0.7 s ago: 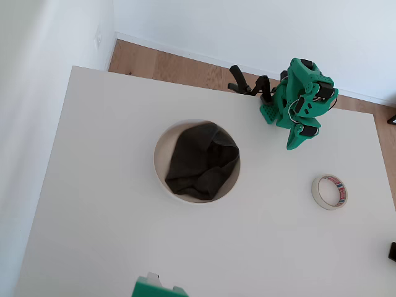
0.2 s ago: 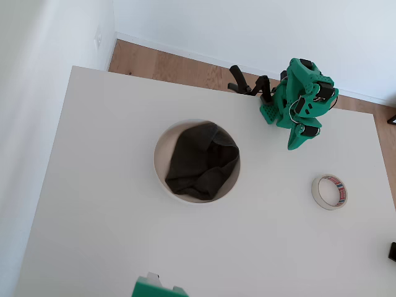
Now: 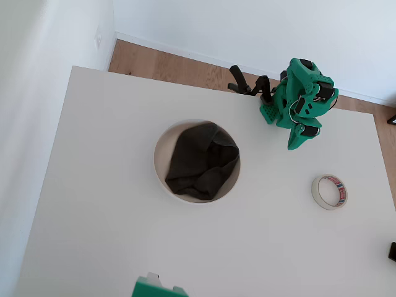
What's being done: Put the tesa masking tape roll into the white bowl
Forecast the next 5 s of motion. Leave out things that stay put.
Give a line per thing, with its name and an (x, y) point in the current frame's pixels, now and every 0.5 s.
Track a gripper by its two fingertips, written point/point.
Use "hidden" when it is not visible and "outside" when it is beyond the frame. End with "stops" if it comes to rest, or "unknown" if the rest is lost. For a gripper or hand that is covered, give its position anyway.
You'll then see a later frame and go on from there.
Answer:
masking tape roll: (329, 192) (329, 192) (329, 192) (329, 192) (329, 192) (330, 192) (327, 191) (335, 187) (330, 177) (275, 153) (209, 138)
gripper: (288, 150)/(288, 150) (299, 164)/(299, 164) (316, 176)/(318, 180) (318, 178)/(323, 188) (317, 179)/(321, 188) (318, 178)/(322, 188) (318, 176)/(320, 179) (318, 175)/(319, 177) (330, 165)/(332, 166) (271, 148)/(271, 149) (209, 136)/(208, 136)

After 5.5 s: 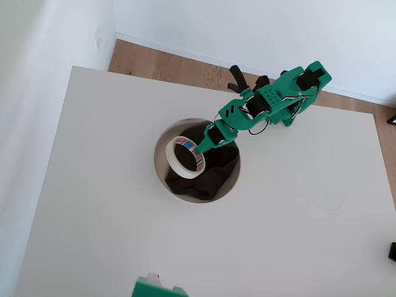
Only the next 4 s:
masking tape roll: (185, 157) (184, 160) (181, 167) (179, 173) stops
gripper: (197, 153)/(196, 154) (197, 155)/(195, 156) (195, 158)/(191, 160) (199, 156)/(199, 156) (279, 164)/(279, 164) (309, 144)/(309, 144) (294, 147)/(294, 147) (288, 151)/(288, 151) (288, 149)/(288, 149)

